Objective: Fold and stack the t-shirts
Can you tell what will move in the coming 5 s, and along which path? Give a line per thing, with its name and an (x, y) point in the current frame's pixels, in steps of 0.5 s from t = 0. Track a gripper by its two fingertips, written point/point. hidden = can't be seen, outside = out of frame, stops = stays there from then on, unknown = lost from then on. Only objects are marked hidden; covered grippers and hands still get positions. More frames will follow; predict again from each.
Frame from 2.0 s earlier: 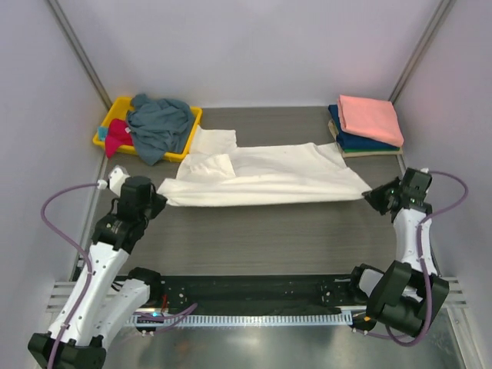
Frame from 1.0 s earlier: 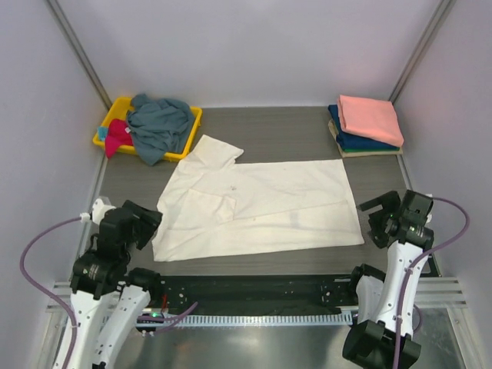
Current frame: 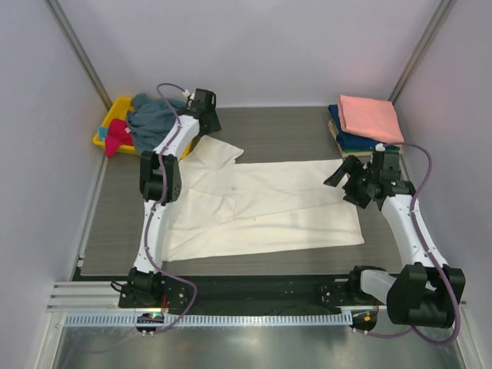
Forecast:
robot's left gripper: (204, 135)/(216, 130) (203, 139)/(213, 136) (209, 138)/(209, 138) (193, 139)/(193, 139) (181, 145)/(181, 145) (180, 149)/(180, 149) stops
robot's right gripper: (325, 182)/(343, 197) (323, 182)/(341, 195) (326, 181)/(346, 195) (333, 156)/(349, 165) (324, 151)/(338, 156) (320, 156)/(330, 160) (322, 158)/(329, 161) (323, 159)/(339, 164) (325, 158)/(342, 163) (324, 157)/(339, 162) (330, 160)/(330, 160)

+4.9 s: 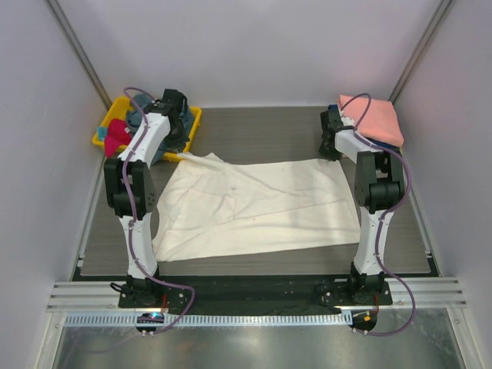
cream white t-shirt: (253, 207) (253, 208) (253, 211) (255, 216) (256, 219) (257, 220) (256, 214) (263, 216) (265, 218) (267, 212) (271, 194)
robot's left gripper: (181, 151)/(181, 151) (181, 151)/(182, 151) (180, 156)/(180, 156) (176, 189)/(176, 189) (177, 229)/(189, 223) (188, 222)/(198, 217) (210, 197)/(217, 193) (243, 128)/(260, 125) (166, 167)/(189, 162) (156, 215)/(176, 211) (159, 215)/(179, 210)
robot's right gripper: (327, 159)/(331, 160) (329, 166)/(329, 166) (338, 163)/(338, 163) (342, 181)/(342, 181) (333, 190)/(355, 199) (310, 198)/(328, 206) (287, 229)/(304, 236) (249, 241)/(271, 243) (241, 165)/(263, 165) (221, 160)/(239, 157) (249, 127)/(265, 132)

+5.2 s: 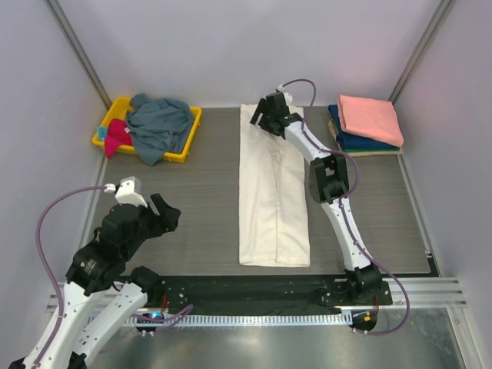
cream white t-shirt: (273, 186) (273, 186) (273, 186) (273, 186) (272, 187) (272, 188) (269, 184) (268, 173) (267, 164) stops
robot's left gripper: (160, 215)/(179, 210) (178, 216)/(195, 210) (212, 246)/(228, 241) (223, 256)/(239, 251) (229, 257)/(244, 253) (247, 258)/(247, 258) (249, 244)/(249, 244) (235, 191)/(235, 190) (237, 171)/(237, 171) (236, 170)/(237, 170) (230, 134)/(240, 128)
robot's right gripper: (250, 123)/(266, 130) (255, 134)/(276, 140) (298, 230)/(319, 240) (300, 257)/(317, 265) (307, 258)/(312, 261) (309, 259)/(309, 259) (302, 235)/(302, 235) (305, 189)/(305, 189) (301, 170)/(302, 170) (297, 167)/(298, 167) (294, 129)/(309, 136)

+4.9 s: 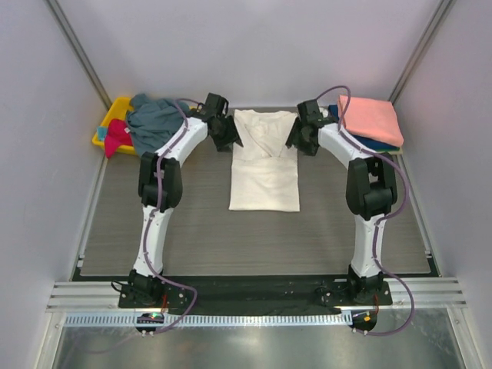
cream white t-shirt: (265, 161) (265, 161) (265, 161) (265, 161) (265, 161) (265, 164) (263, 176) (261, 184) (260, 190) (258, 189) (258, 184)
robot's left gripper: (232, 150)/(242, 145) (218, 172)/(229, 166) (217, 210)/(228, 204) (224, 213)/(234, 208) (230, 208)/(233, 206) (230, 207)/(230, 207) (235, 222)/(235, 222) (232, 234)/(232, 234) (221, 197)/(222, 197) (219, 171)/(219, 171) (220, 162)/(220, 162)
robot's right gripper: (290, 147)/(305, 153) (298, 165)/(314, 172) (292, 204)/(304, 211) (296, 208)/(297, 209) (294, 208)/(295, 208) (295, 209)/(295, 209) (305, 214)/(306, 214) (311, 217)/(312, 218) (303, 185)/(304, 185) (296, 165)/(296, 165) (292, 156)/(292, 156)

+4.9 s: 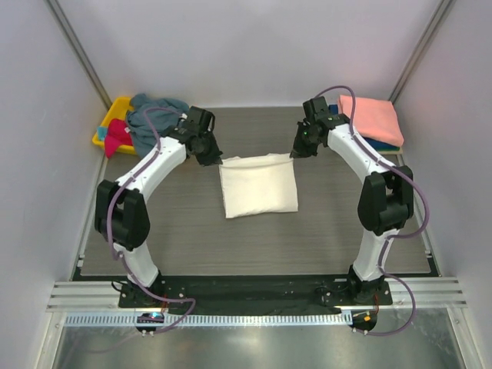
cream white t-shirt: (258, 185) (254, 178) (253, 175) (253, 175) (255, 175) (259, 174) (263, 175) stops
robot's left gripper: (220, 162)/(220, 162) (216, 157)/(216, 157) (206, 146)/(216, 140) (226, 171)/(238, 166) (236, 202)/(246, 198) (234, 198)/(242, 196) (216, 195)/(224, 194) (191, 178)/(204, 177) (169, 212)/(183, 210) stops
robot's right gripper: (293, 156)/(293, 156) (283, 148)/(284, 148) (274, 134)/(288, 141) (257, 155)/(263, 158) (259, 200)/(261, 201) (267, 198)/(269, 200) (269, 202)/(275, 207) (270, 145)/(285, 149) (294, 144)/(314, 151) (290, 147)/(307, 155) (279, 149)/(290, 155)

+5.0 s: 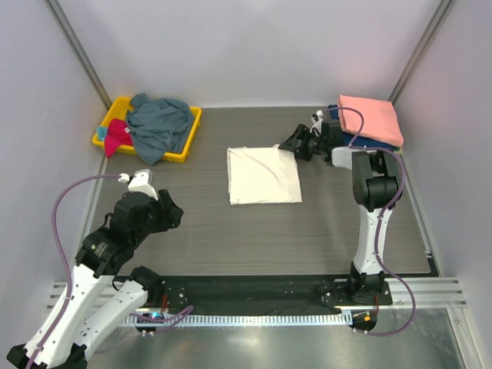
cream white t-shirt: (264, 175) (257, 184) (293, 172) (334, 141) (358, 114) (361, 99) (366, 100) (369, 98) (366, 103) (368, 112) (369, 115)
robot's right gripper: (279, 149)/(289, 155) (278, 168)/(279, 169) (296, 156)/(297, 156) (332, 117)/(334, 117) (360, 87)/(362, 87) (373, 71)/(375, 71) (378, 71)/(381, 70) (382, 69)/(384, 69) (382, 73)/(384, 73) (387, 90)/(389, 90) (395, 102)/(418, 110)

